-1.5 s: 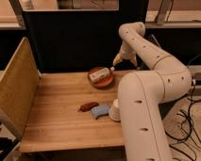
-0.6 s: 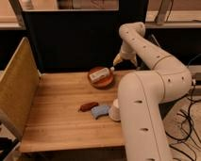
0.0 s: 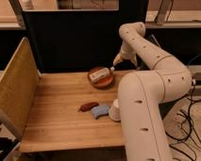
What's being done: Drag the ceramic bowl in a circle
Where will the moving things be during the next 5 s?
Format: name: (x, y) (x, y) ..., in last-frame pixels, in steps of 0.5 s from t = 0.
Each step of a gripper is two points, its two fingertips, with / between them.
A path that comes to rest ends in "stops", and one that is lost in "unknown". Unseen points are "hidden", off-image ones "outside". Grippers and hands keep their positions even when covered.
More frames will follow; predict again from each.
brown ceramic bowl: (101, 78) (101, 78) (101, 78) (101, 78) (101, 78) (101, 78) (101, 78) (100, 78) (97, 79) (99, 82) (105, 84)
small white bottle: (101, 75) (101, 75) (101, 75) (101, 75) (101, 75) (101, 75) (101, 75) (99, 75) (96, 75) (98, 79) (105, 82)
robot's right gripper: (116, 66)/(134, 66) (116, 66)/(134, 66) (110, 68)/(128, 66) (107, 74)/(125, 73) (105, 78)/(122, 77) (105, 78)/(122, 77) (105, 82)/(122, 82) (102, 84)/(116, 84) (104, 83)/(109, 83) (112, 84)/(113, 84) (119, 84)/(120, 84)

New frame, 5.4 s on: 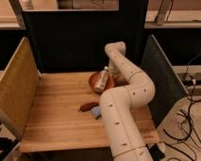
brown ceramic bowl: (102, 83) (91, 83) (99, 89) (106, 92) (108, 87) (102, 85) (97, 85) stops
small white bottle: (102, 80) (90, 80) (96, 87) (102, 90) (106, 84) (99, 83) (92, 84) stops
robot's right gripper: (114, 82)/(115, 82) (104, 79)/(105, 79) (105, 83)/(106, 82) (119, 87)/(120, 87) (123, 83)/(124, 83) (113, 79)/(114, 79) (105, 76)/(106, 76) (105, 76)/(106, 76) (105, 76)/(106, 76) (107, 78)/(108, 77) (107, 78)/(107, 77)

